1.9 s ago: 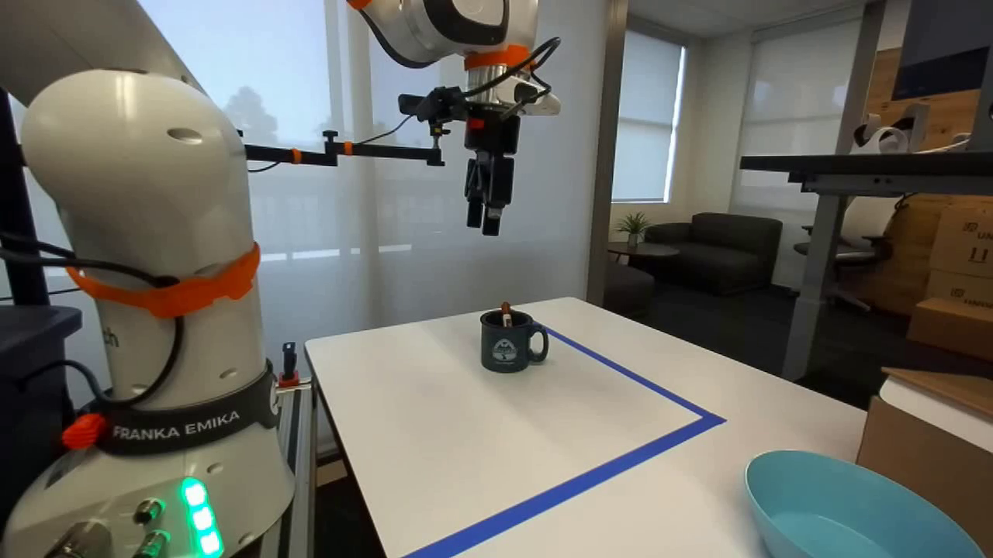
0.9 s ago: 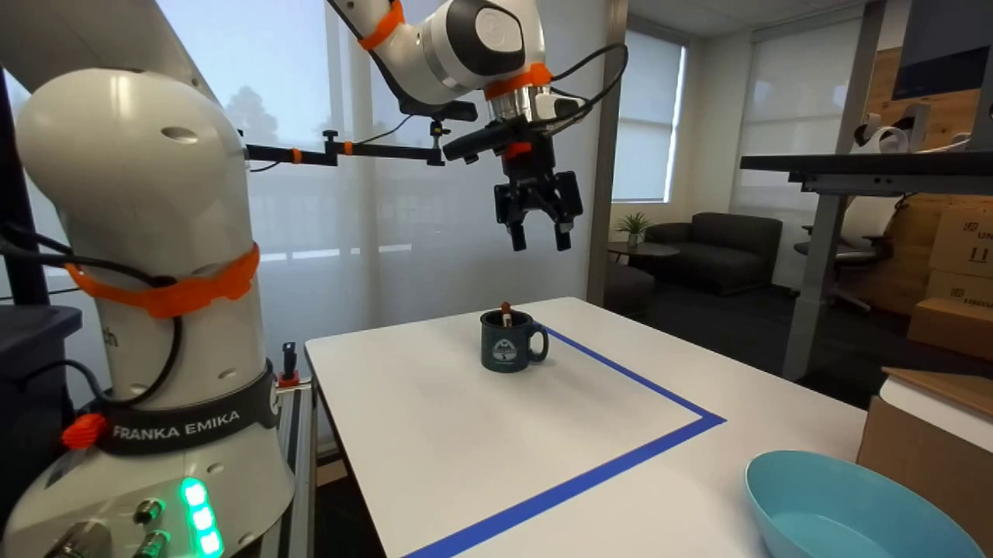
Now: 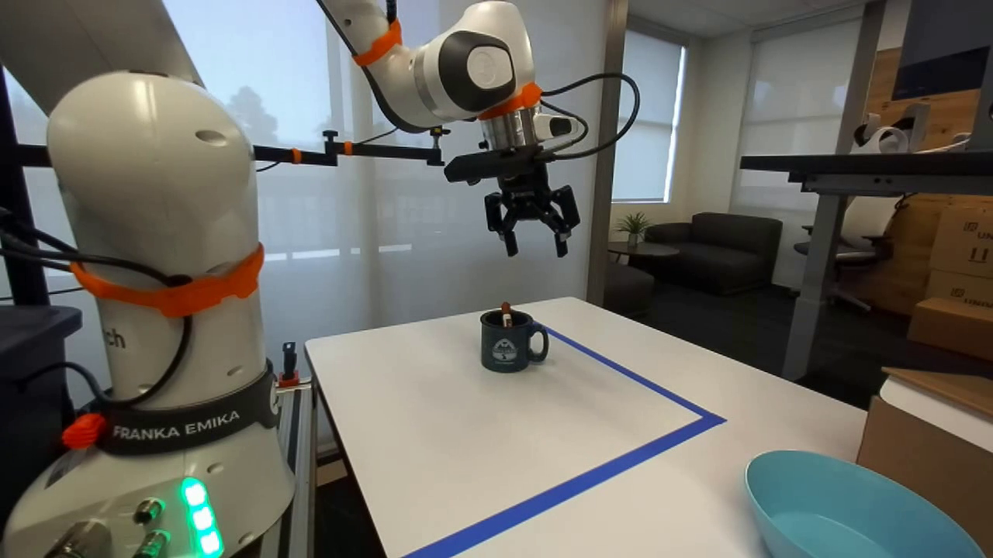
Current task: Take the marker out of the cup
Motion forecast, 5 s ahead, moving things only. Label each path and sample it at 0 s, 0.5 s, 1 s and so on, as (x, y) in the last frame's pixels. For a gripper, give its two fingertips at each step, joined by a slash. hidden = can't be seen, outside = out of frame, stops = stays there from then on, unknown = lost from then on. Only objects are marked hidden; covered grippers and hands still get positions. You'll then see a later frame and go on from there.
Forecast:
gripper: (562, 256)/(515, 256) (547, 254)/(500, 253) (530, 269)/(483, 266) (528, 287)/(480, 284) (537, 291)/(491, 290) (527, 296)/(490, 295) (517, 309)/(487, 308) (514, 313)/(489, 312) (516, 320)/(492, 319) (517, 323)/(500, 322) (514, 327)/(500, 327)

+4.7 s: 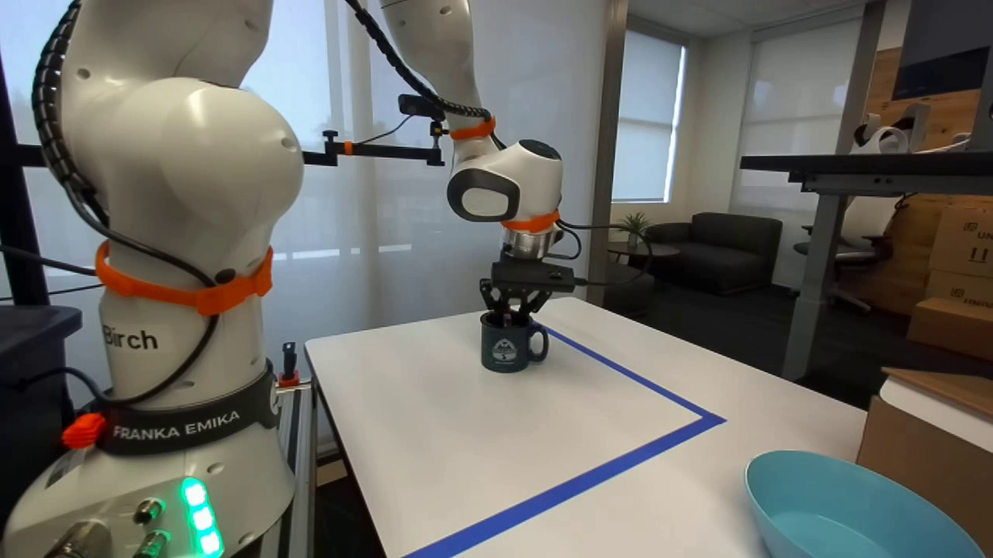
brown and white marker: (506, 330) (507, 329) (506, 319) (506, 298) (512, 298) (518, 330) (528, 357) (529, 387) (535, 399) stops
gripper: (517, 325)/(499, 324) (512, 327)/(503, 327) (509, 315)/(500, 314) (509, 293)/(500, 292) (520, 292)/(510, 291) (532, 319)/(522, 317) (544, 345)/(535, 342) (547, 374)/(538, 369) (552, 392)/(543, 386) (560, 399)/(533, 384) (540, 371)/(499, 349)

